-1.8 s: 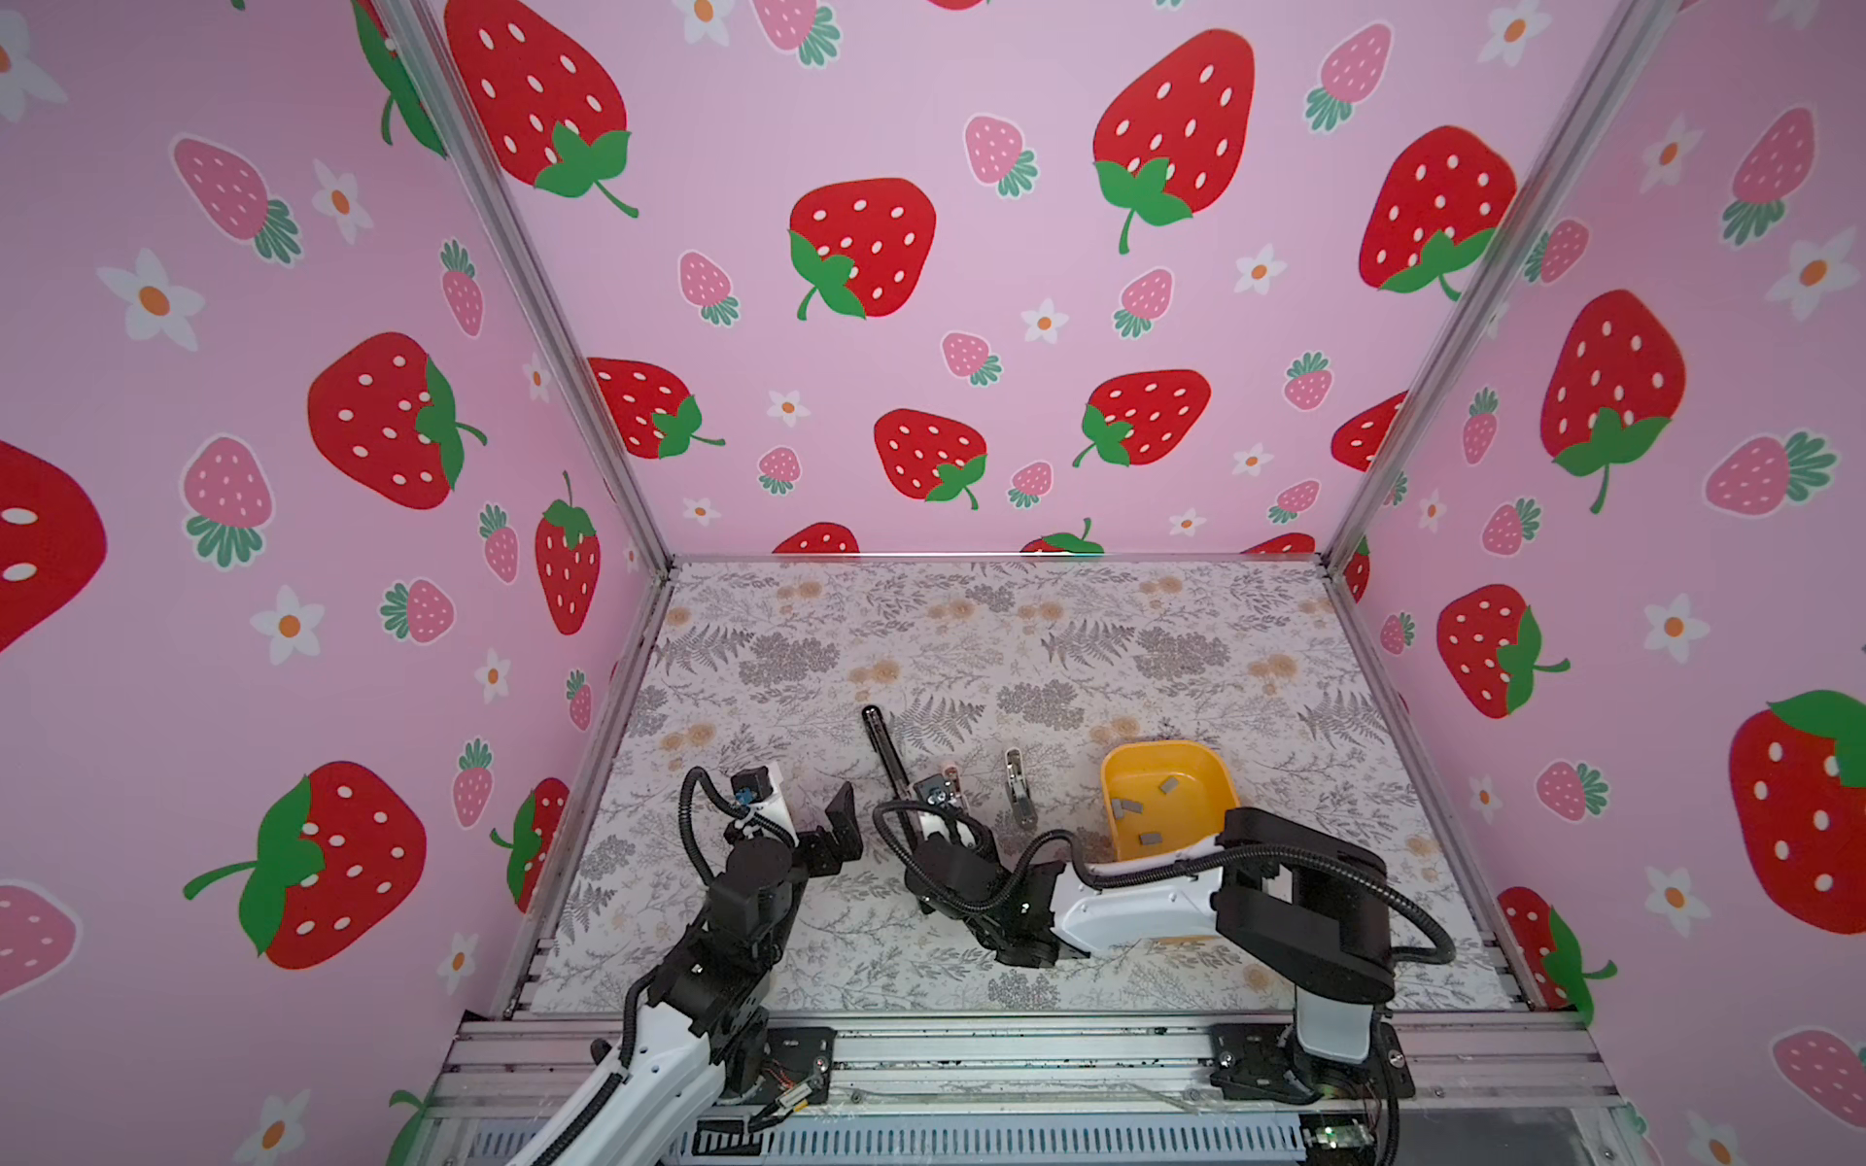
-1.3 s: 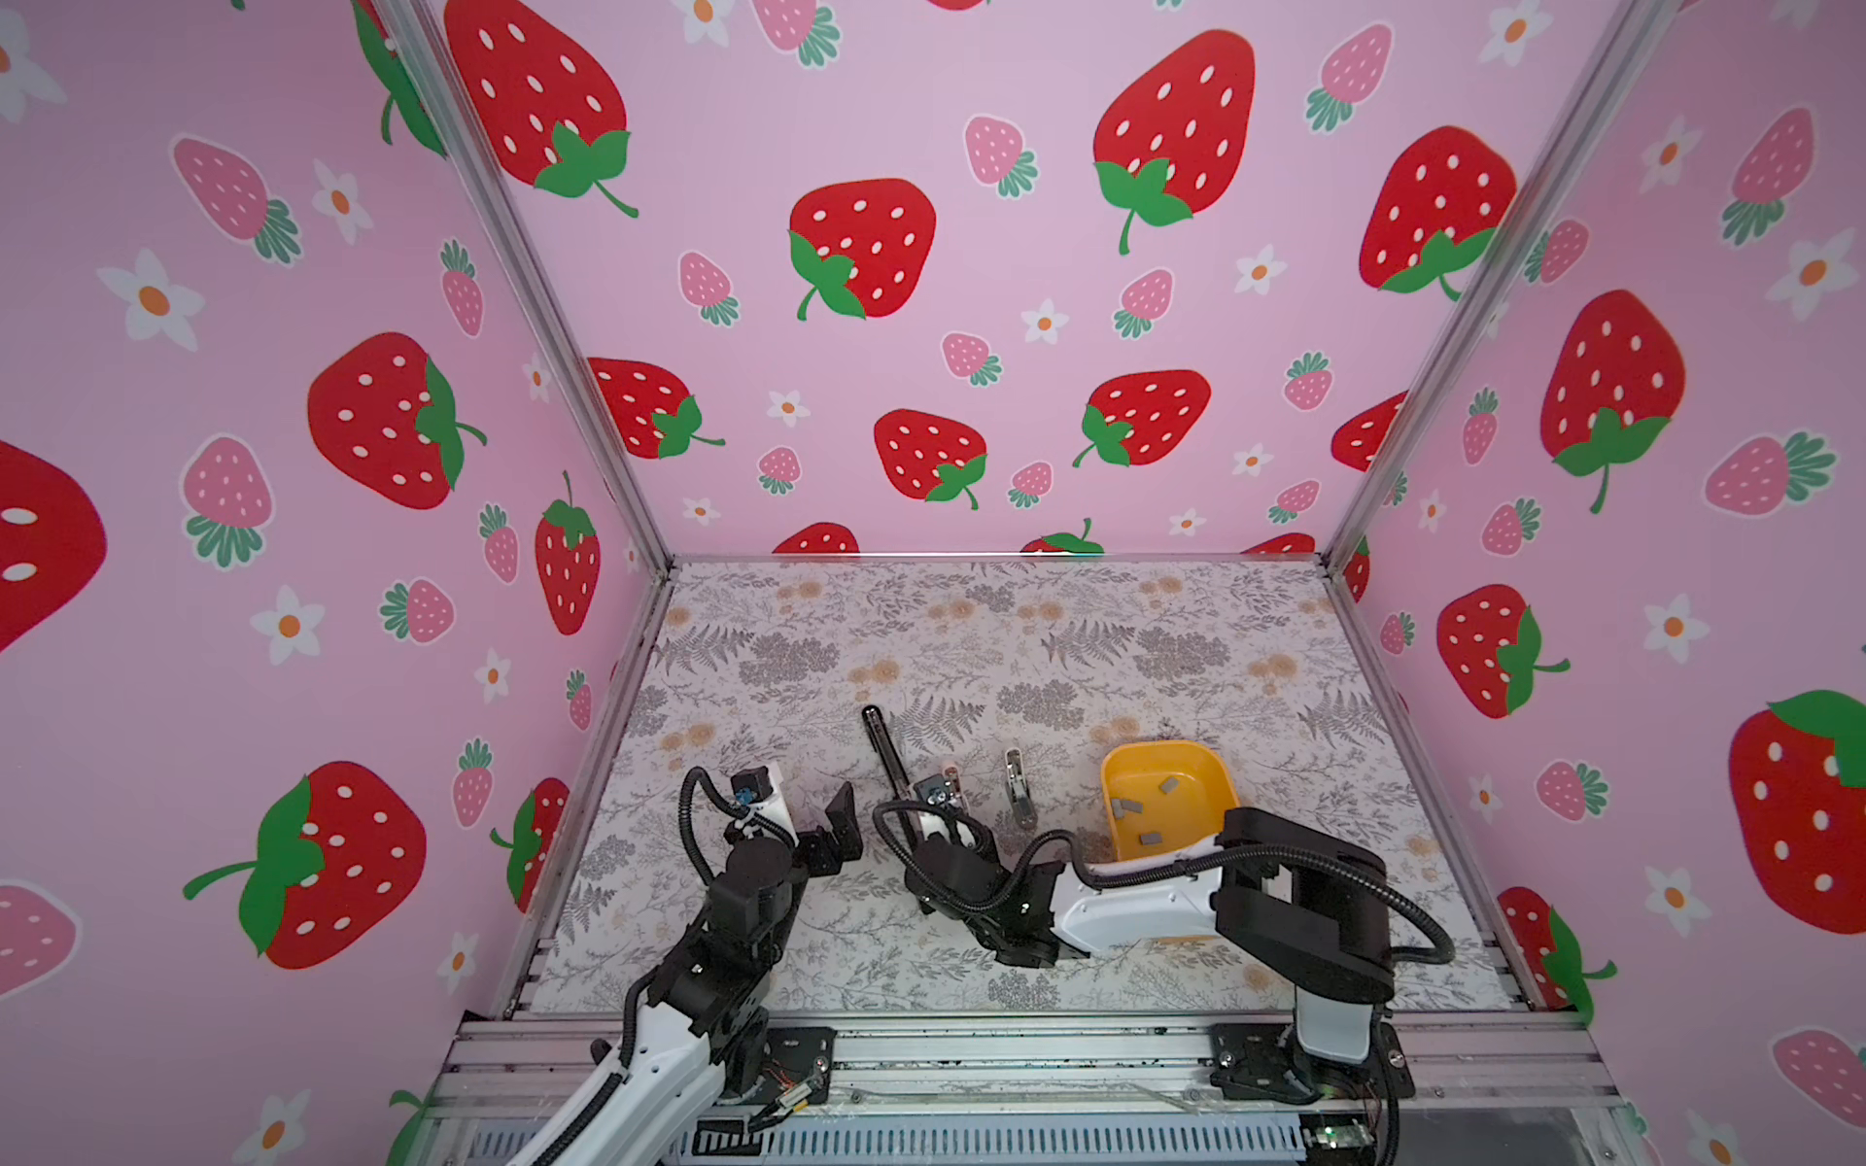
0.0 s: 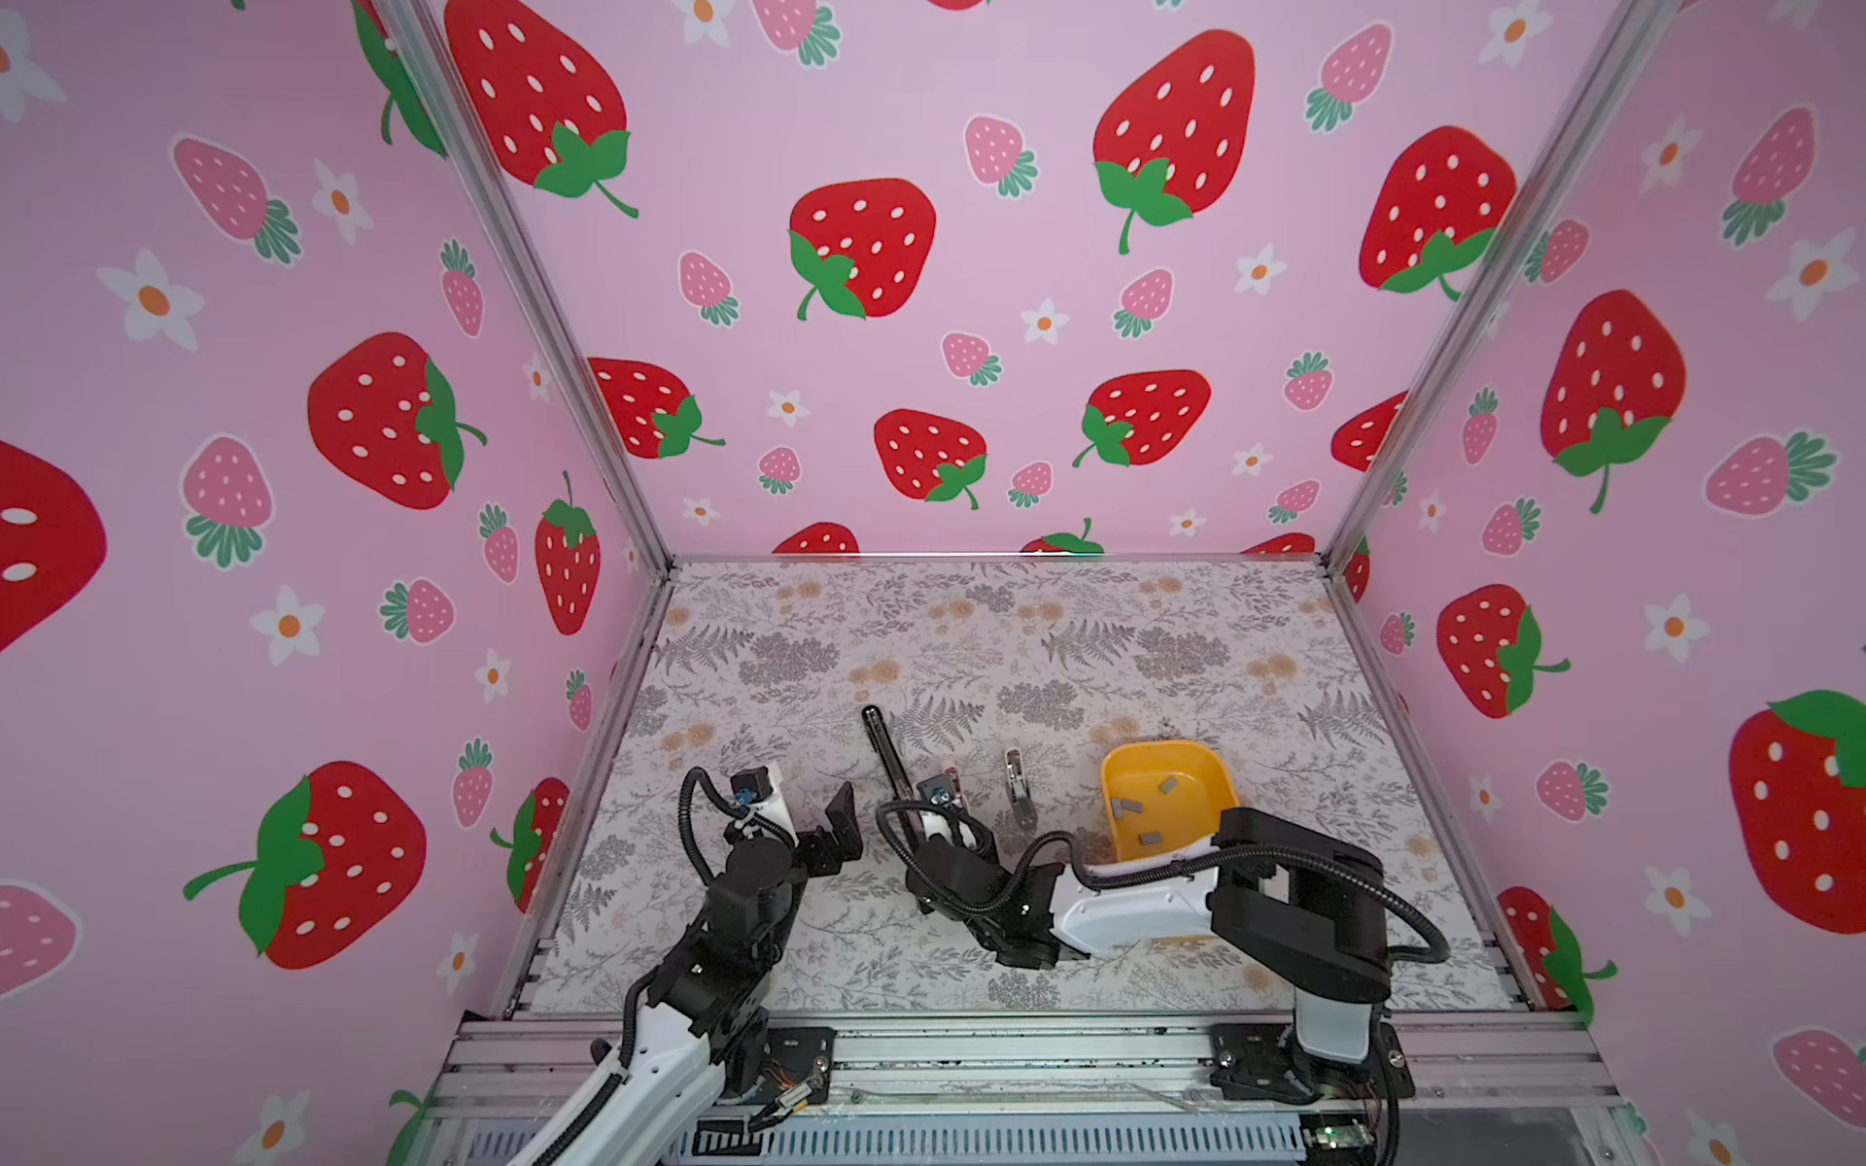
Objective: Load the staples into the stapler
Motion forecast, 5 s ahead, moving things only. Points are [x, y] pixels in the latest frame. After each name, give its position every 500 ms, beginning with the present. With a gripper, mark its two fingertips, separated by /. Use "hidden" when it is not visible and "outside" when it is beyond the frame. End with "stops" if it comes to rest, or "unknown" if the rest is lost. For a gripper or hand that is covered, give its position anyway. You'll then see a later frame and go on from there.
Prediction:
right gripper: [918, 842]/[927, 840] [924, 845]/[933, 842] [924, 845]/[932, 842] [918, 842]/[927, 840] [918, 844]/[927, 841] [918, 845]/[927, 842] [918, 845]/[927, 842] [920, 845]/[929, 842] [925, 847]/[933, 844] [930, 850]/[941, 847] [972, 839]/[984, 836]

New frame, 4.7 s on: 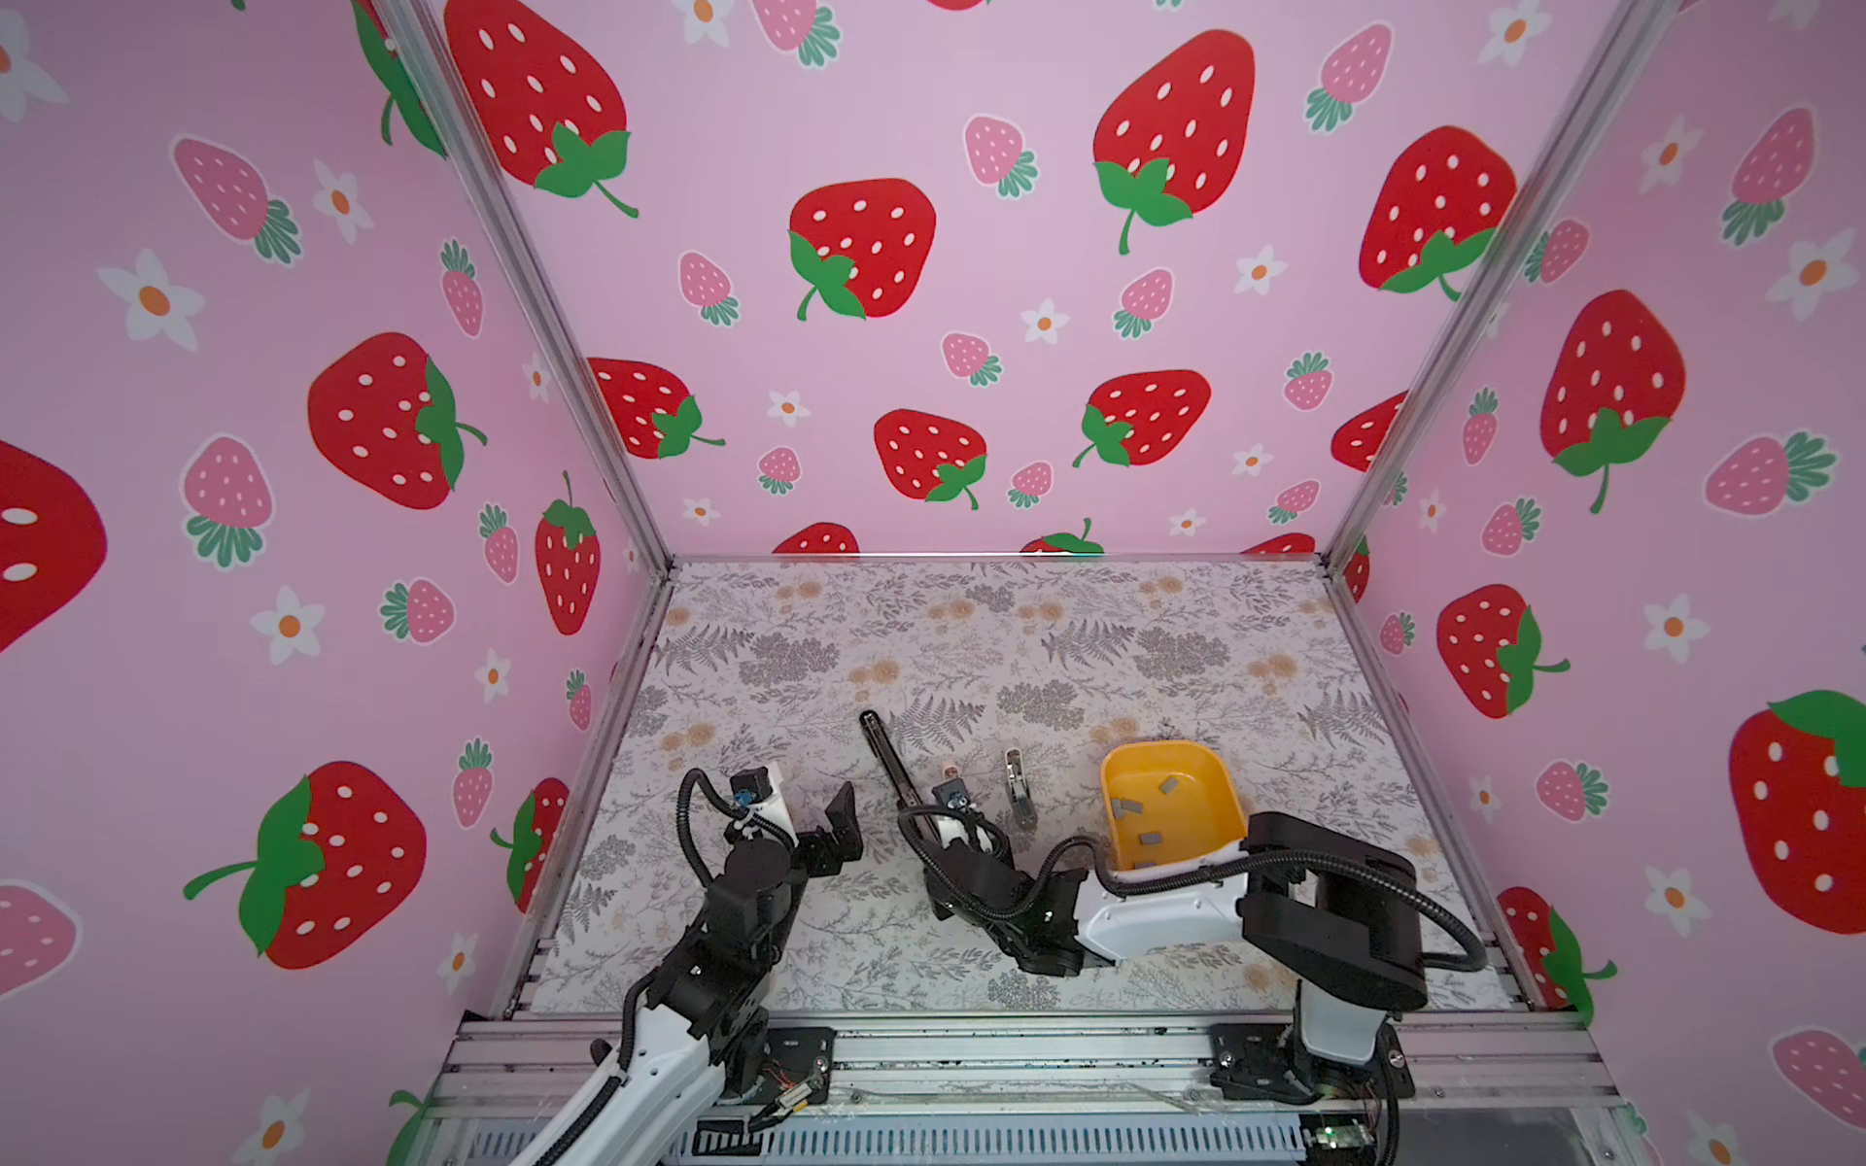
right gripper: [933, 851]/[945, 848] [1006, 828]/[1018, 825] [1149, 816]/[1160, 816] [1160, 796]/[1172, 796] [1164, 790]/[1176, 790] [1166, 787]/[1178, 787] [1163, 784]/[1175, 784] [1163, 784]/[1173, 784] [1162, 782]/[1170, 782] [1154, 774]/[1163, 774] [1145, 763]/[1154, 763]

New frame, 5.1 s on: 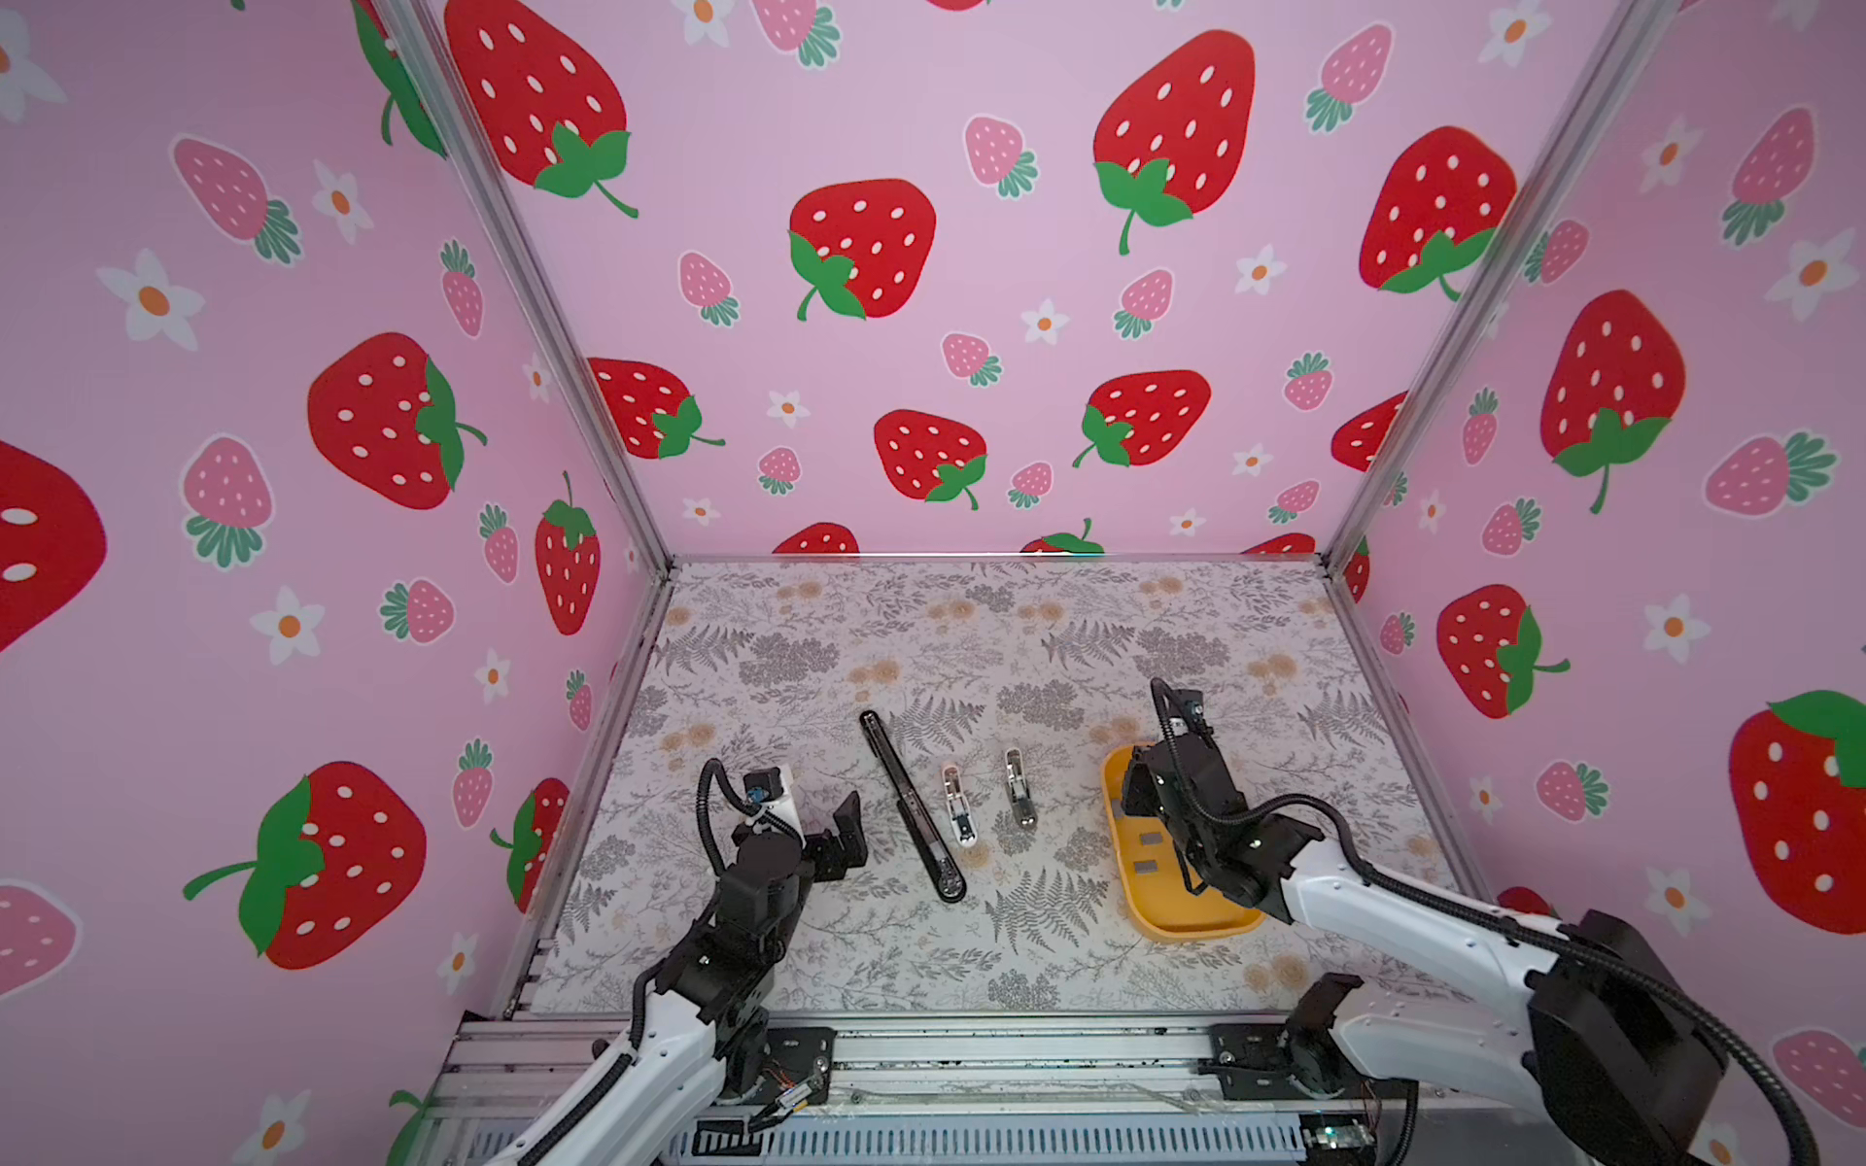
right gripper: [1143, 761]/[1152, 761] [1041, 810]/[1050, 807] [994, 816]/[1003, 813] [974, 816]/[983, 813] [963, 814]/[972, 811] stops

